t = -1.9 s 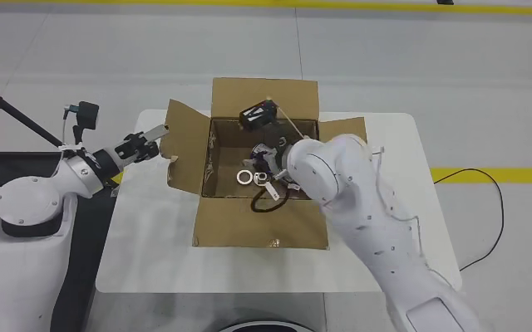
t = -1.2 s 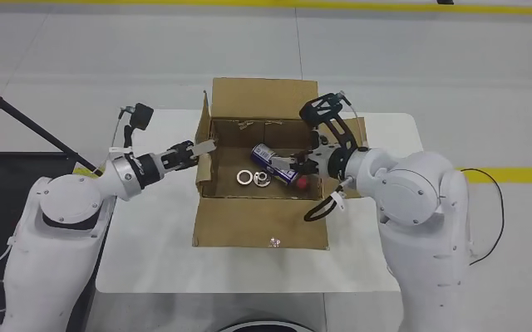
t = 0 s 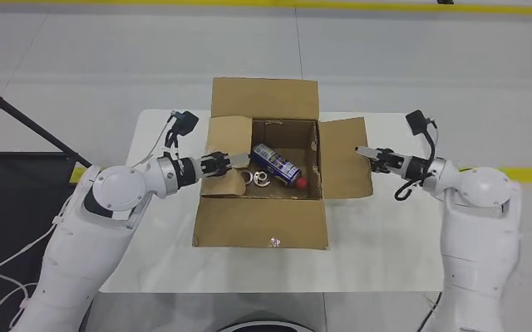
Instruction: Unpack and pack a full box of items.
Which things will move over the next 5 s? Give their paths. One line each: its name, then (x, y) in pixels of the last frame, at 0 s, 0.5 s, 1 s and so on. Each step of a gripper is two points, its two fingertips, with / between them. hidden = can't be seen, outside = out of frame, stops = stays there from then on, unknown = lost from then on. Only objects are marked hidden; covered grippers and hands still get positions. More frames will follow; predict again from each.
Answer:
robot's left gripper: (222, 162)/(249, 156) (222, 164)/(250, 158) (220, 162)/(247, 154) (198, 159)/(215, 149) (182, 212)/(192, 216) (204, 228)/(201, 234) (203, 223)/(195, 227) (209, 206)/(206, 211) (217, 194)/(216, 198) (219, 180)/(222, 177) (219, 171)/(229, 167)
robot's right gripper: (356, 147)/(368, 158) (339, 153)/(343, 146) (281, 167)/(297, 151) (264, 173)/(287, 155) (262, 174)/(288, 154) (261, 172)/(288, 153) (282, 125)/(311, 122) (295, 97)/(325, 105) (306, 82)/(332, 101) (298, 83)/(318, 102) (311, 78)/(316, 94)

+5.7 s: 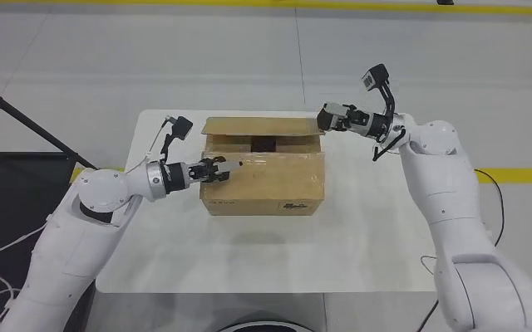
clear tape strip: (186, 158) (186, 158) (186, 158) (186, 158) (186, 158) (186, 158) (186, 158) (186, 158) (180, 152) (174, 146) (179, 140)
robot's left gripper: (226, 167)/(240, 163) (230, 161)/(245, 155) (216, 141)/(219, 127) (158, 116)/(139, 87) (157, 120)/(139, 90) (173, 176)/(164, 147) (178, 183)/(171, 150) (178, 175)/(165, 142) (155, 154)/(136, 126) (139, 134)/(117, 108) (143, 117)/(123, 89)
robot's right gripper: (325, 105)/(318, 116) (314, 125)/(308, 140) (308, 132)/(304, 150) (305, 134)/(302, 152) (305, 134)/(302, 152) (305, 134)/(302, 152) (305, 134)/(302, 152) (305, 134)/(302, 152) (305, 134)/(302, 152) (304, 135)/(301, 153) (312, 131)/(307, 148)

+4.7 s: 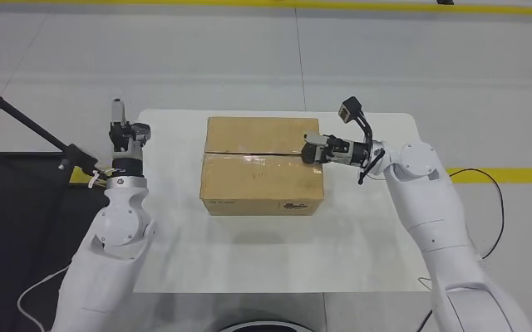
clear tape strip: (172, 144) (183, 137) (197, 132) (214, 131) (227, 134) (239, 138) (246, 136) (252, 139) (257, 145) (262, 150) (261, 151)
robot's left gripper: (138, 127)/(116, 101) (151, 110)/(134, 83) (189, 106)/(189, 83) (226, 106)/(235, 84) (253, 114)/(268, 95) (275, 124)/(296, 108) (284, 117)/(307, 99) (295, 117)/(321, 98) (303, 118)/(331, 100) (294, 98)/(316, 76) (188, 105)/(177, 74)
robot's right gripper: (306, 135)/(302, 152) (317, 129)/(310, 145) (329, 127)/(319, 144) (335, 128)/(324, 145) (341, 130)/(329, 148) (349, 132)/(334, 150) (356, 136)/(339, 153) (363, 137)/(345, 154) (366, 139)/(348, 156) (368, 132)/(346, 146) (351, 120)/(331, 136)

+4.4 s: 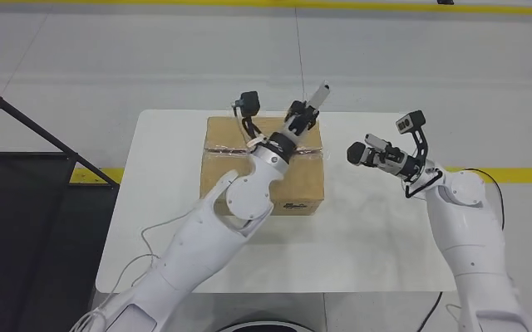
robot's left gripper: (303, 108)/(327, 87) (206, 94)/(200, 64) (182, 138)/(172, 110) (200, 149)/(194, 124) (202, 152)/(195, 127) (181, 150)/(165, 124) (184, 157)/(169, 131) (185, 159)/(169, 133) (189, 158)/(175, 131) (191, 156)/(178, 129) (195, 155)/(182, 129)
robot's right gripper: (367, 136)/(348, 150) (351, 120)/(331, 136) (309, 131)/(303, 147) (292, 130)/(294, 150) (261, 131)/(273, 151) (231, 127)/(246, 147) (210, 125)/(227, 147) (193, 133)/(212, 154) (210, 130)/(225, 154) (238, 127)/(250, 149) (271, 131)/(277, 153)

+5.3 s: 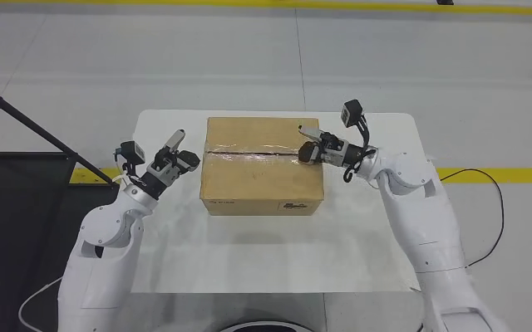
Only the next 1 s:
robot's right gripper: (300, 126)/(300, 151) (325, 121)/(318, 149) (336, 123)/(325, 151)

